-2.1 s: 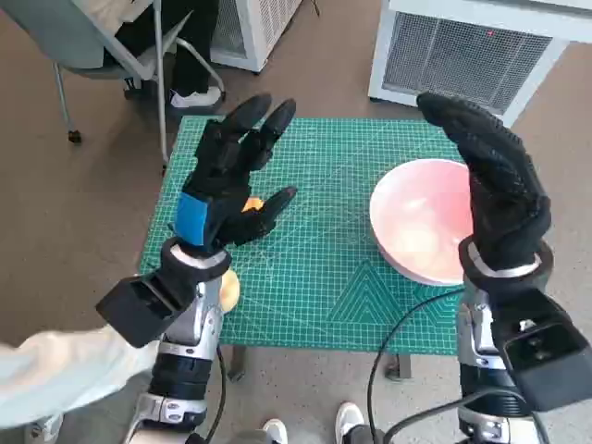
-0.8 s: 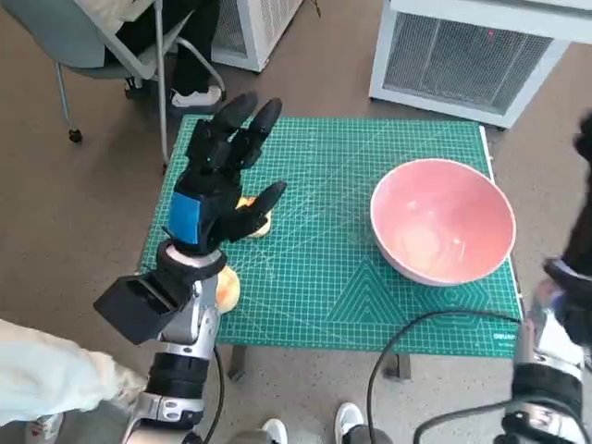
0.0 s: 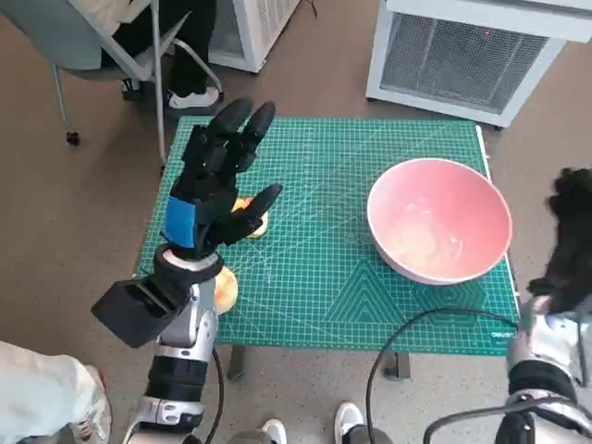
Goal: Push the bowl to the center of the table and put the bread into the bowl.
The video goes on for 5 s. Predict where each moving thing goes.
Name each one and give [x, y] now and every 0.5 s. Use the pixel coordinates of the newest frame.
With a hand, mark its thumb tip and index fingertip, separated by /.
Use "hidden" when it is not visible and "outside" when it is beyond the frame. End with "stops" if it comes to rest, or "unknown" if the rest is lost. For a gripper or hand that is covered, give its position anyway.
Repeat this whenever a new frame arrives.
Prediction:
pink bowl: [442, 222] [442, 222] [404, 216] [372, 215] [350, 215] stops
left robot hand: [279, 187]/[272, 105] [273, 188]/[265, 107] [256, 194]/[244, 115] [242, 200]/[227, 121] [237, 201]/[219, 123] [234, 198]/[237, 125] [232, 196]/[254, 128] [231, 214]/[260, 154] [231, 236]/[258, 187] [231, 237]/[256, 197] [234, 221]/[257, 189]
right robot hand: [588, 185]/[566, 173] [556, 193]/[520, 181] [513, 177]/[478, 169] [482, 155]/[448, 150] [464, 137]/[427, 134] [464, 138]/[420, 113] [464, 138]/[412, 93] [466, 147]/[411, 94] [469, 154]/[415, 105] stops

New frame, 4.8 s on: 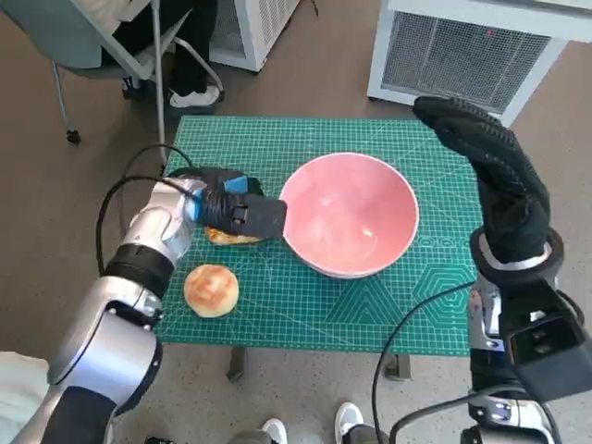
oblong striped bread: [237, 223] [243, 217] [244, 216] [244, 215] [244, 215] [244, 215] [244, 215] [244, 215] [244, 215] [244, 215] [243, 191]
left robot hand: [233, 231]/[259, 197] [244, 199]/[264, 171] [283, 141]/[307, 119] [317, 117]/[344, 102] [303, 137]/[338, 106] [247, 148]/[293, 86] [231, 178]/[267, 109] [244, 224]/[273, 158] [250, 246]/[273, 185] [253, 242]/[271, 190] [253, 215]/[270, 166]
right robot hand: [470, 154]/[416, 105] [471, 156]/[417, 106] [472, 158]/[419, 108] [476, 161]/[423, 110] [483, 163]/[430, 112] stops

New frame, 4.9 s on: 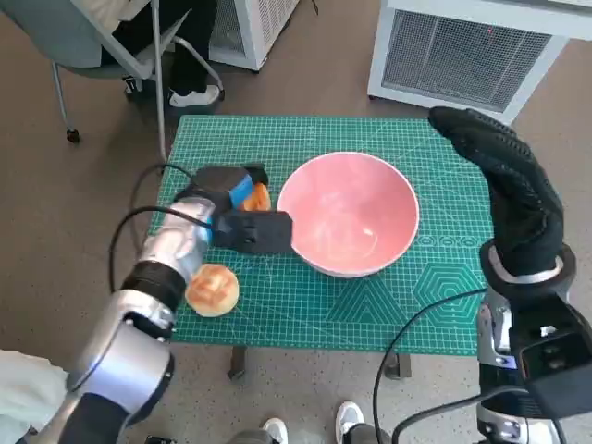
oblong striped bread: [240, 203] [258, 144] [303, 138] [352, 197] [351, 227] stops
round bread bun: [213, 290] [213, 290] [213, 290] [213, 290] [213, 290] [213, 290] [213, 290] [213, 290] [213, 290] [215, 288] [218, 278]
left robot hand: [250, 227]/[265, 179] [265, 171]/[287, 115] [306, 163]/[339, 109] [351, 217]/[392, 173] [341, 237]/[386, 191] [322, 225]/[374, 157] [249, 225]/[299, 150] [212, 259]/[259, 188] [186, 300]/[232, 236] [197, 318]/[238, 261] [212, 306]/[246, 253]
right robot hand: [484, 165]/[430, 114] [483, 165]/[430, 114] [483, 166]/[430, 115] [485, 167]/[433, 117] [485, 168]/[434, 118] [482, 170]/[431, 120] [478, 174]/[426, 125] [476, 174]/[424, 125] stops

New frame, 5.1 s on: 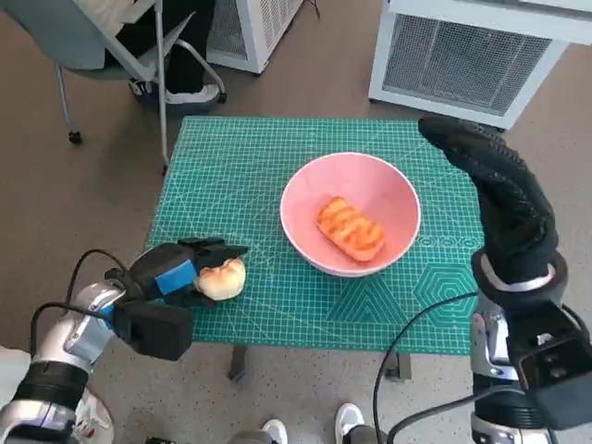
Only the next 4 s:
round bread bun: [219, 276] [215, 271] [270, 230] [326, 189] [342, 189] [332, 218] [326, 241] stops
left robot hand: [215, 302]/[247, 250] [209, 294]/[240, 253] [264, 256]/[299, 211] [319, 217]/[358, 169] [342, 204]/[383, 147] [345, 207]/[384, 138] [345, 194]/[373, 109] [315, 165]/[311, 77] [297, 171]/[296, 79]
right robot hand: [474, 173]/[420, 124] [475, 173]/[423, 123] [475, 171]/[423, 121] [475, 170]/[423, 119] [478, 169]/[425, 119] [482, 169]/[429, 119] [485, 168]/[433, 118] [483, 156]/[432, 103] [476, 145]/[425, 89]

